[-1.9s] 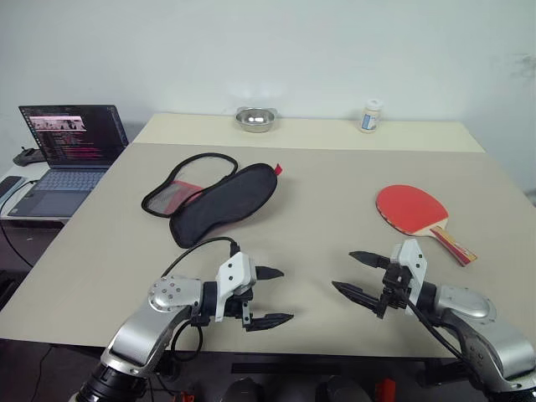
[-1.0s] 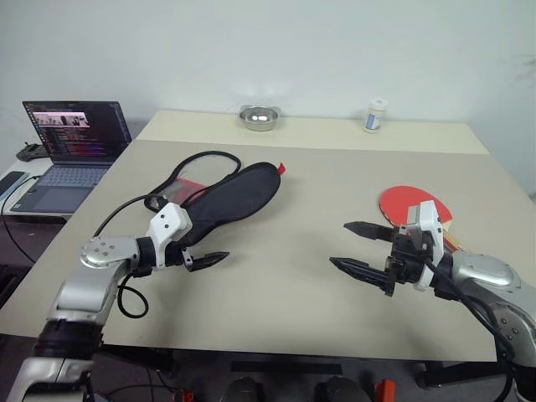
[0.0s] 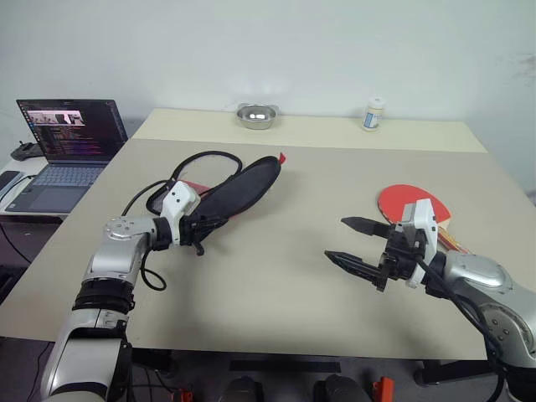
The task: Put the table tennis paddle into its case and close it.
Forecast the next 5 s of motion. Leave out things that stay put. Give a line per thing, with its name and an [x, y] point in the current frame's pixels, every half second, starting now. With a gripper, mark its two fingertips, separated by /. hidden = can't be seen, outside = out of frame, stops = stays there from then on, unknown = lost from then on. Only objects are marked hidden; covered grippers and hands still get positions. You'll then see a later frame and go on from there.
black and red paddle case: [215, 191] [283, 191] [315, 196] [308, 206] [306, 206] [303, 206] [300, 206] [307, 203] [324, 212] [325, 216] [323, 218]
left gripper: [226, 217]/[229, 220] [303, 220]/[305, 224] [337, 225]/[338, 229] [358, 229]/[362, 233] [301, 207]/[311, 237] [280, 196]/[291, 227] [259, 186]/[271, 217] [259, 186]/[271, 218] [266, 191]/[276, 224] [269, 194]/[278, 226] [273, 194]/[282, 226]
right gripper: [341, 219]/[324, 252] [366, 221]/[350, 253] [389, 221]/[374, 256] [395, 217]/[381, 250] [384, 219]/[362, 239] [349, 224]/[333, 239] [313, 230]/[305, 239] [334, 231]/[331, 235] [373, 234]/[370, 237] [395, 230]/[383, 235] [419, 225]/[393, 233]

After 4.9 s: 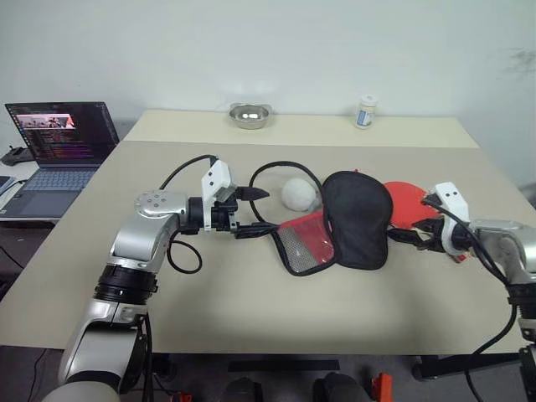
black and red paddle case: [323, 218] [323, 218] [323, 218] [323, 218] [323, 218] [319, 215] [321, 213] [322, 213] [326, 214] [352, 211] [365, 217]
red table tennis paddle: [414, 214] [414, 214] [421, 209] [444, 192] [361, 192] [359, 201] [355, 205] [353, 207] [358, 208] [367, 210] [366, 210]
blue and white plush zipper charm: [299, 194] [299, 194] [299, 194] [299, 194] [299, 194] [299, 194] [299, 194] [299, 194] [303, 193] [311, 193] [308, 193]
left gripper: [271, 194]/[280, 226] [281, 193]/[289, 226] [279, 194]/[287, 226] [276, 193]/[285, 226] [274, 194]/[282, 227] [273, 194]/[282, 226] [269, 197]/[280, 229] [257, 205]/[268, 235] [250, 219]/[257, 235] [304, 200]/[305, 203] [347, 195]/[347, 198]
right gripper: [411, 224]/[386, 232] [450, 228]/[423, 236] [445, 227]/[429, 233] [458, 215]/[451, 218] [370, 219]/[363, 222] [364, 227]/[357, 229] [365, 229]/[350, 233] [368, 214]/[345, 226] [383, 205]/[358, 231] [401, 213]/[378, 246] [424, 210]/[398, 240]

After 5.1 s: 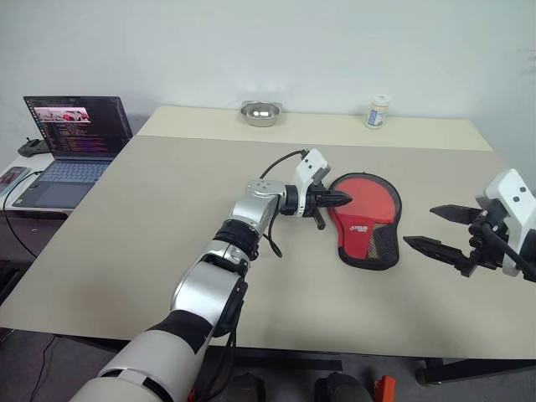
black and red paddle case: [365, 219] [365, 219] [358, 218] [351, 216] [334, 225] [307, 250] [314, 274] [321, 281] stops
red table tennis paddle: [365, 210] [365, 210] [357, 209] [350, 207] [332, 216] [305, 238] [312, 259] [318, 265] stops
blue and white plush zipper charm: [307, 193] [307, 193] [301, 193] [295, 193] [281, 195] [259, 201] [265, 211] stops
left gripper: [351, 197]/[352, 200] [308, 199]/[308, 203] [299, 206]/[299, 209] [289, 213]/[289, 216] [278, 230]/[278, 234] [278, 251]/[278, 254] [273, 262]/[273, 265] [273, 262]/[273, 265] [273, 262]/[273, 265] [265, 246]/[267, 252] [257, 199]/[270, 221]
right gripper: [430, 209]/[403, 238] [420, 214]/[392, 223] [397, 219]/[379, 226] [374, 224]/[366, 228] [351, 237]/[347, 240] [325, 259]/[322, 262] [337, 283]/[333, 286] [343, 291]/[340, 294] [368, 284]/[343, 296] [325, 244]/[305, 263] [309, 240]/[289, 261]

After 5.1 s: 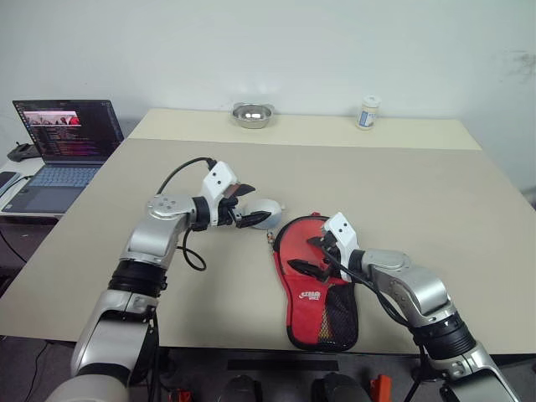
blue and white plush zipper charm: [264, 214] [264, 214] [270, 208] [298, 190] [337, 201] [376, 213] [368, 218] [364, 217] stops
left gripper: [255, 188]/[271, 214] [260, 203]/[272, 221] [272, 206]/[277, 212] [299, 188]/[303, 193] [339, 201]/[342, 207] [379, 214]/[382, 220] [356, 216]/[362, 230] [329, 211]/[337, 235] [321, 220]/[331, 248] [323, 225]/[333, 254] [327, 227]/[337, 257]
right gripper: [307, 241]/[287, 262] [305, 234]/[284, 255] [311, 239]/[290, 262] [313, 241]/[292, 265] [310, 246]/[290, 269] [308, 251]/[288, 273] [331, 242]/[309, 265] [360, 231]/[337, 255] [379, 211]/[356, 232] [363, 203]/[344, 221] [359, 208]/[352, 216]

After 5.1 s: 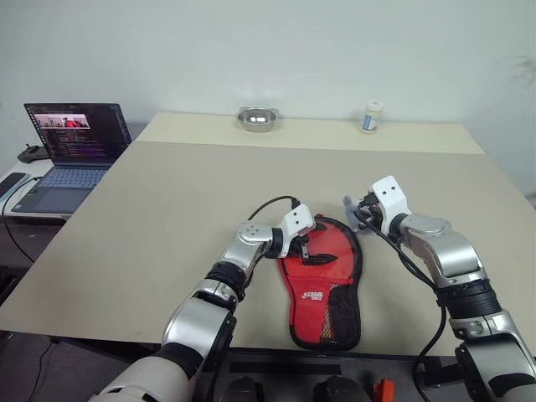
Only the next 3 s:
black and red paddle case: [322, 281] [329, 285] [335, 288] [339, 293] [337, 292] [331, 288] [335, 288]
red table tennis paddle: [320, 265] [327, 269] [333, 272] [338, 276] [336, 275] [330, 271] [334, 271]
blue and white plush zipper charm: [362, 215] [396, 250] [405, 322] [400, 384] [385, 390] [355, 387] [341, 384]
left gripper: [327, 228]/[338, 258] [334, 232]/[345, 262] [340, 236]/[351, 267] [345, 240]/[356, 271] [344, 240]/[354, 271] [329, 234]/[338, 266] [290, 222]/[301, 254]
right gripper: [358, 209]/[353, 214] [397, 245]/[391, 251] [411, 317]/[405, 323] [419, 375]/[413, 386] [411, 341]/[400, 372] [398, 238]/[378, 266] [384, 226]/[366, 250]

